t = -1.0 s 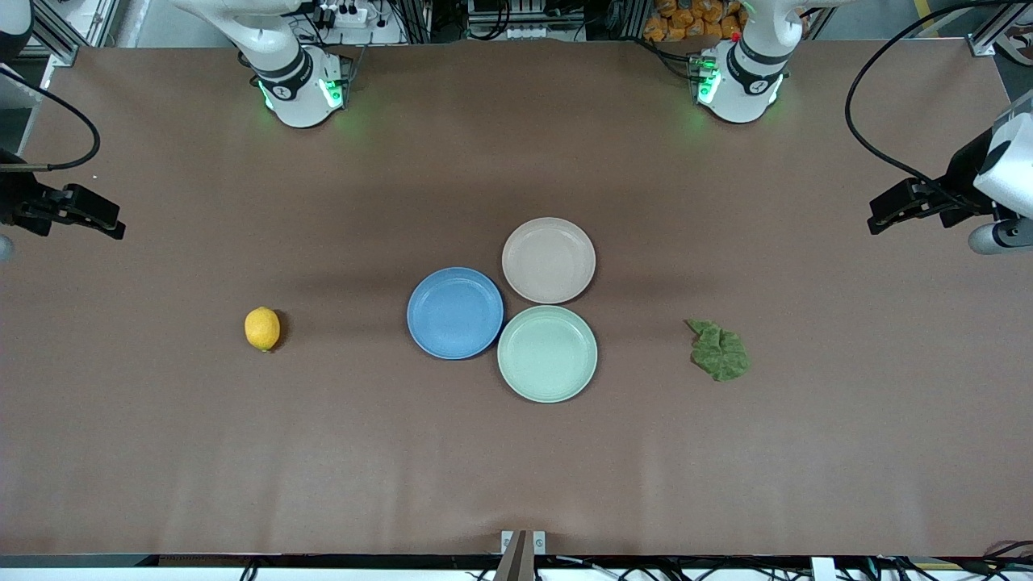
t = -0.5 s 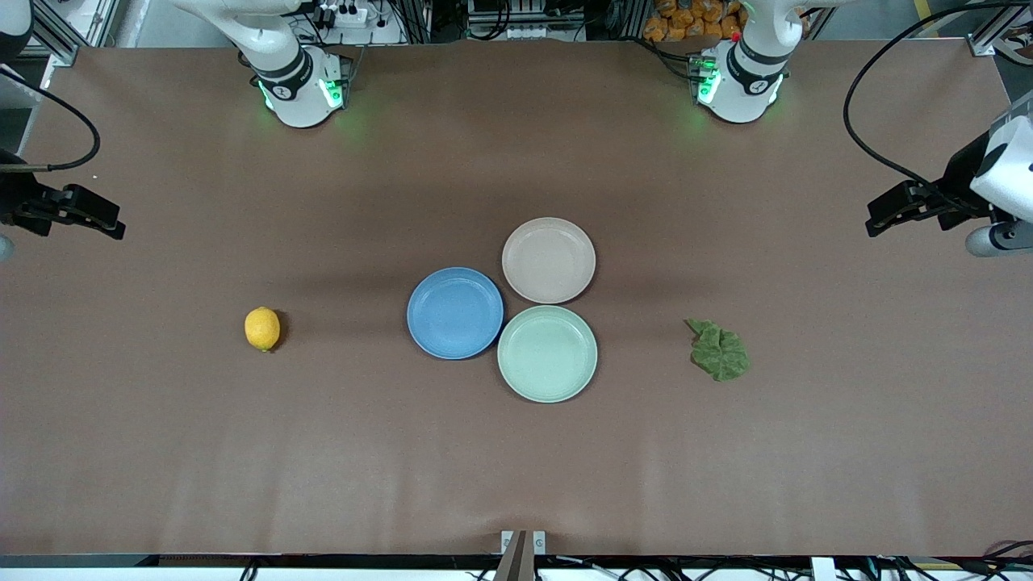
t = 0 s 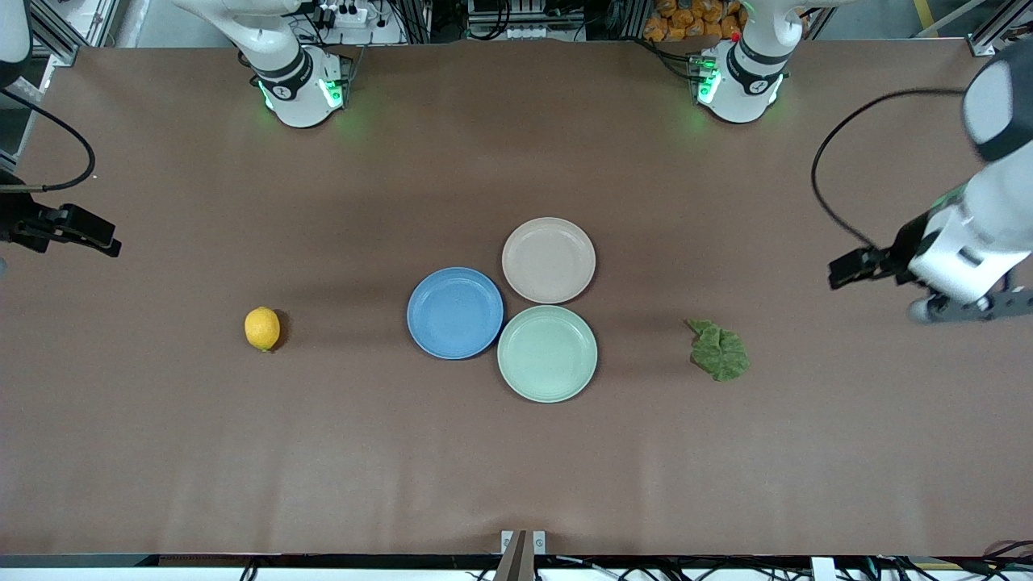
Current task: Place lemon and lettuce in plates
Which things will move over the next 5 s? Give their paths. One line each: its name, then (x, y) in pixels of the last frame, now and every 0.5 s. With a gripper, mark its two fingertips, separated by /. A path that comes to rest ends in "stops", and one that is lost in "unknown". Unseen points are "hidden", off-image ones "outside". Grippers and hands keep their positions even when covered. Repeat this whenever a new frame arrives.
yellow lemon: (263, 329) (263, 329) (263, 329) (263, 329) (263, 329) (264, 329) (273, 329) (352, 326) (417, 321) (447, 318) (447, 318)
green lettuce leaf: (718, 350) (718, 350) (718, 350) (718, 350) (718, 350) (713, 352) (657, 331) (586, 295) (571, 284) stops
robot's left gripper: (835, 283)/(895, 277) (758, 339)/(808, 336) (709, 347)/(752, 347) (701, 350)/(743, 350) (708, 350)/(728, 350) (714, 351)/(714, 351) (652, 330)/(653, 330) (585, 294)/(586, 294) (552, 270)/(553, 270) (557, 281)/(569, 275) (551, 302)/(590, 280)
robot's right gripper: (51, 247)/(117, 250) (110, 289)/(167, 291) (185, 330)/(232, 331) (221, 341)/(263, 339) (232, 339)/(273, 337) (244, 337)/(281, 334) (261, 336)/(288, 333) (332, 335)/(360, 334) (424, 323)/(451, 325) (434, 321)/(460, 323) (415, 328)/(458, 333)

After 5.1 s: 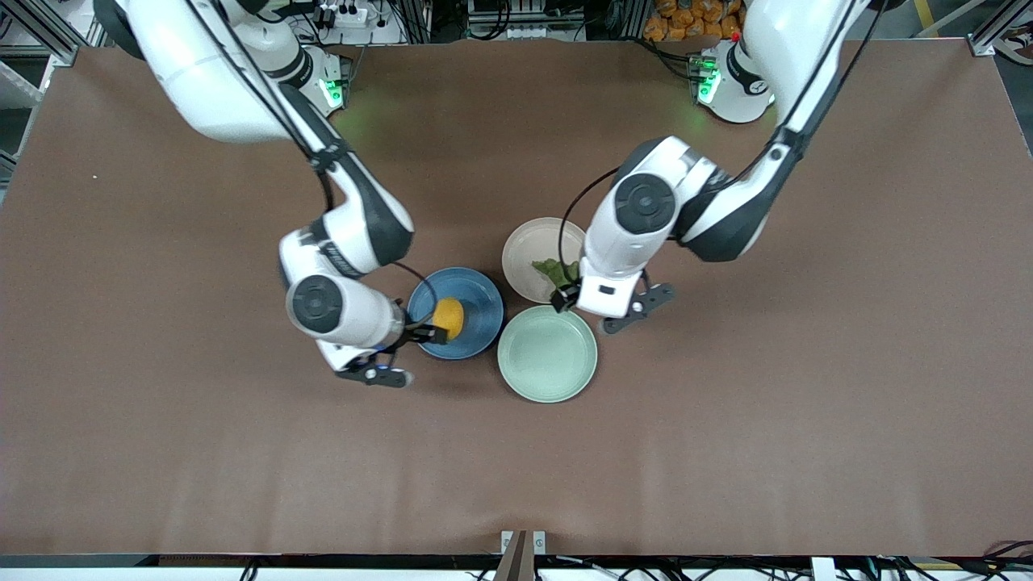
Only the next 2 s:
robot's left gripper: (566, 306)/(606, 282) (664, 315)/(712, 292) (766, 296)/(823, 278) (817, 270)/(879, 256) (854, 257)/(917, 246)
robot's right gripper: (395, 331)/(438, 337) (259, 338)/(308, 351) (133, 277)/(194, 289) (95, 239)/(162, 254) (73, 245)/(142, 257)

